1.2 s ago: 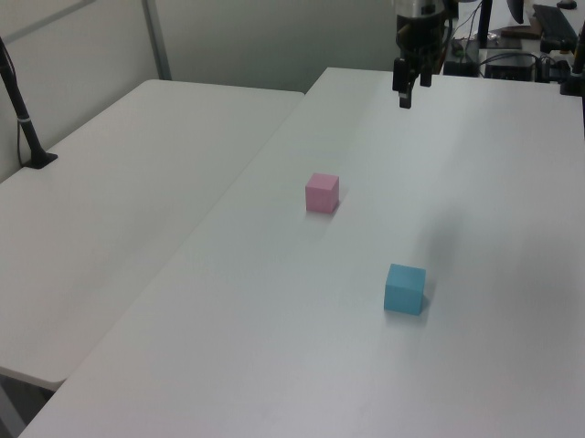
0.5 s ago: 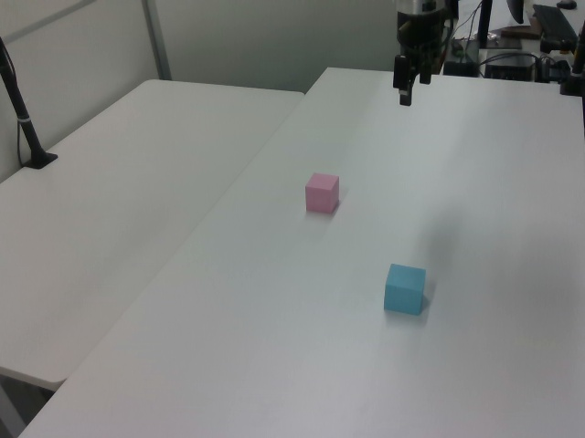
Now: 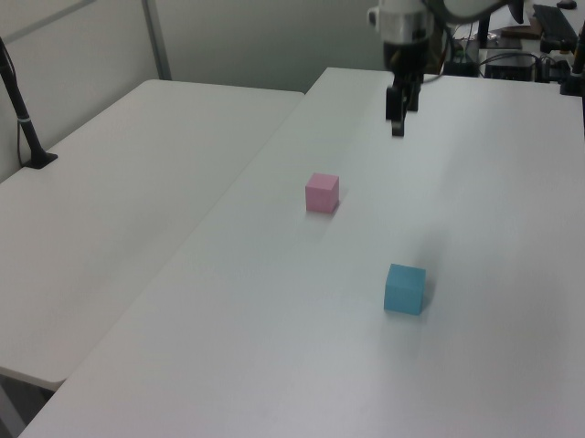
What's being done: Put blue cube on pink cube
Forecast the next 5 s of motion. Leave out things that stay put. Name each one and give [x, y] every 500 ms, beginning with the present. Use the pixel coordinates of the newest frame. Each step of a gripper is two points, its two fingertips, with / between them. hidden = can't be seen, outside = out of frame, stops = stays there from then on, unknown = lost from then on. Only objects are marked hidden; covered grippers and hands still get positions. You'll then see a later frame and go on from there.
blue cube: [405, 289] [405, 289] [405, 289] [405, 290] [405, 271] [412, 201] [419, 133] [376, 118] [339, 145] [327, 164] [323, 171]
gripper: [413, 112]/[400, 136] [406, 182]/[396, 212] [410, 242]/[399, 275] [410, 271]/[400, 306] [403, 271]/[396, 292] [422, 187]/[416, 204] [423, 123]/[417, 137] [376, 117]/[368, 129] [342, 140]/[333, 153] [333, 155]/[325, 169] [329, 165]/[320, 180]

